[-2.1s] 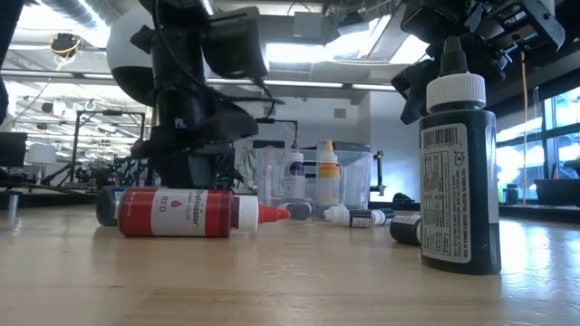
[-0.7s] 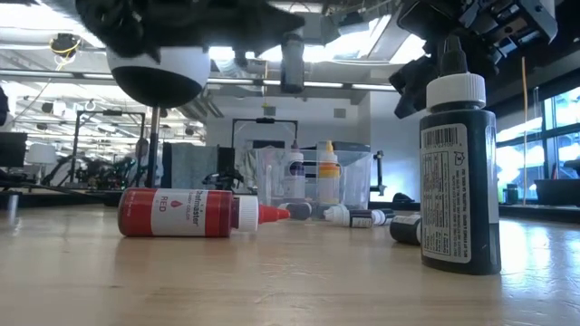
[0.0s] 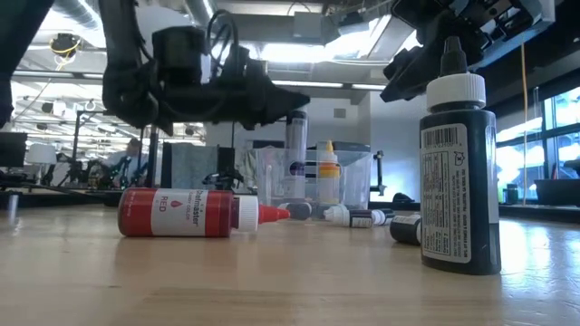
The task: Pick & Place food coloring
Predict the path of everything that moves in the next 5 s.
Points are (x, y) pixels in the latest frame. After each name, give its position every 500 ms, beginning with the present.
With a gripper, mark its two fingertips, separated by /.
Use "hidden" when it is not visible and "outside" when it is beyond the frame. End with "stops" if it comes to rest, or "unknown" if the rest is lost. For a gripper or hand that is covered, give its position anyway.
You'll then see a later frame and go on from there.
blue-tipped food coloring bottle: (296, 135) (283, 149) (282, 161) (280, 172) (278, 175) (276, 176) stops
small orange-tipped dark bottle: (293, 211) (293, 211) (293, 211) (293, 211) (291, 211) (283, 211) stops
small white-capped dark bottle: (345, 213) (345, 213) (345, 213) (345, 213) (342, 213) (335, 212) stops
robot's left gripper: (306, 104)/(309, 100) (292, 119)/(296, 116) (291, 134)/(296, 132) (286, 148)/(292, 147) (283, 154)/(290, 156) (282, 149)/(289, 153) (284, 150)/(291, 153) (282, 151)/(290, 154) (280, 138)/(291, 143) (287, 93)/(298, 96) (283, 78)/(282, 70)
robot's right gripper: (397, 87)/(383, 98) (394, 84)/(380, 95) (394, 83)/(380, 94) (394, 84)/(380, 94) (394, 84)/(380, 94) (394, 84)/(380, 94) (394, 84)/(381, 95) (394, 84)/(381, 95) (394, 84)/(380, 95) (394, 84)/(381, 95) (391, 164)/(381, 165)

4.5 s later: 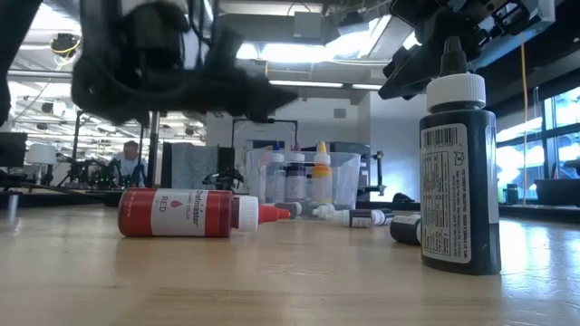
clear plastic bin: (304, 186) (304, 186) (304, 186) (304, 186) (303, 186) (299, 185) (295, 185) (296, 185) (312, 185) (318, 186) (318, 186)
small orange-tipped dark bottle: (281, 211) (281, 211) (281, 211) (281, 211) (280, 211) (275, 211) (271, 211) (271, 211) (287, 211) (296, 212) (296, 212)
small white-capped dark bottle: (333, 212) (333, 212) (333, 212) (333, 212) (332, 212) (323, 212) (314, 212) (311, 212) (330, 212) (340, 213) (340, 213)
small white-capped dark bottle: (388, 217) (388, 217) (388, 217) (388, 217) (382, 212) (353, 188) (324, 164) (306, 150) (322, 168) (320, 185) (313, 209)
robot's left gripper: (287, 93)/(298, 96) (283, 78)/(282, 70) (242, 77)/(220, 52) (235, 95)/(213, 75) (235, 95)/(213, 75) (235, 95)/(213, 75) (235, 95)/(213, 75) (234, 97)/(212, 77) (231, 101)/(210, 82) (232, 108)/(212, 92) (233, 137)/(222, 129)
robot's right gripper: (394, 84)/(381, 95) (391, 164)/(381, 165) (387, 189)/(373, 187) (391, 221)/(373, 214) (391, 225)/(382, 221) (400, 195)/(395, 194) (326, 108)/(326, 109) (309, 162)/(310, 161) (330, 175)/(330, 173) (330, 174)/(327, 173) (328, 132)/(325, 134)

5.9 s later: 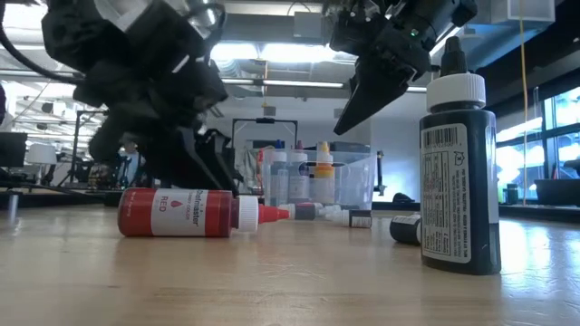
small white-capped dark bottle: hidden hidden hidden (245, 114) (274, 135) (303, 156) (301, 157) (304, 170) (307, 207) stops
robot's left gripper: (235, 196)/(222, 198) (231, 224)/(220, 227) (221, 210)/(213, 210) (255, 102)/(250, 98) (295, 122)/(294, 120) (302, 160)/(302, 160) (301, 162)/(301, 163) (303, 151)/(304, 151) (306, 128)/(305, 125) (305, 128)/(305, 125) (303, 132)/(302, 129)
robot's right gripper: (339, 130)/(337, 133) (339, 130)/(337, 133) (349, 130)/(344, 133) (378, 138)/(371, 138) (380, 145)/(374, 146) (390, 154)/(381, 157) (385, 156)/(378, 160) (384, 167)/(376, 167) (374, 195)/(368, 189) (354, 212)/(351, 203) (358, 227)/(355, 221)

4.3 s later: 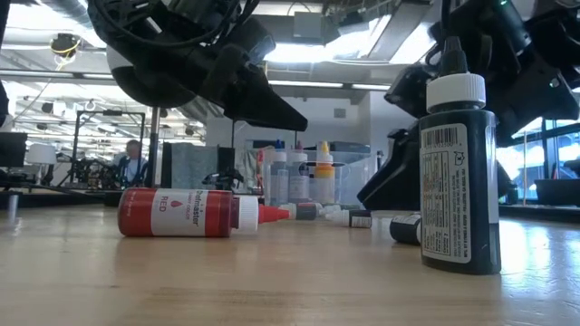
small labelled dark bottle: (352, 218) (351, 218) (351, 217) (343, 167) (333, 120) (331, 136) (326, 161) (325, 188) (326, 194) hidden hidden
robot's left gripper: (306, 127)/(305, 124) (303, 131)/(303, 128) (301, 132)/(300, 130) (283, 132)/(279, 129) (255, 138)/(249, 132) (253, 135)/(246, 129) stops
robot's right gripper: (363, 205)/(358, 198) (357, 225)/(354, 217) (357, 225)/(355, 221) (347, 150)/(344, 150) (336, 134)/(335, 135) (339, 157)/(339, 158) (325, 167)/(324, 167) (328, 191)/(326, 190) (331, 177)/(326, 176) (385, 147)/(369, 149) (440, 202)/(415, 195)

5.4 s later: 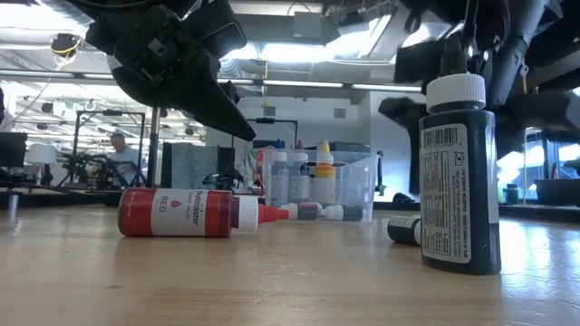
small white-capped dark bottle: hidden hidden hidden hidden hidden hidden (338, 114) (333, 145) (327, 176) hidden hidden
robot's left gripper: (252, 137)/(244, 130) (253, 136)/(245, 129) (253, 136)/(246, 129) (253, 136)/(246, 129) (253, 136)/(246, 129) (249, 133)/(241, 126) (228, 128)/(215, 115) (222, 121)/(206, 107) (222, 121)/(206, 106) (236, 105)/(221, 88) (258, 72)/(241, 53)
robot's right gripper: (437, 201)/(413, 193) (422, 179)/(402, 174) (437, 197)/(411, 188) (431, 233)/(405, 222) (422, 229)/(411, 224) (401, 150)/(392, 147) (326, 121)/(324, 120) (327, 171)/(324, 168) (331, 178)/(327, 175) (332, 170)/(328, 167) (364, 109)/(358, 111)

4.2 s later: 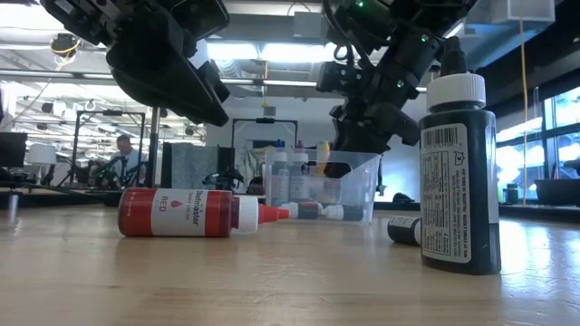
red food coloring bottle: (195, 213) (195, 213) (195, 213) (195, 213) (195, 213) (195, 213) (189, 213) (188, 187) (213, 73) (276, 27) (286, 91)
robot's left gripper: (222, 121)/(205, 106) (257, 72)/(243, 54) (262, 75)/(238, 51) (262, 102)/(252, 84) (271, 159)/(263, 151) (260, 204)/(252, 206) (242, 226)/(234, 228) (238, 224)/(231, 226) (266, 50)/(261, 40) outside (297, 70)/(298, 62)
robot's right gripper: (331, 178)/(327, 174) (337, 129)/(332, 128) (369, 113)/(365, 115) (370, 117)/(366, 118) (371, 118)/(367, 119) (372, 119)/(368, 120) (372, 120)/(368, 121) stops

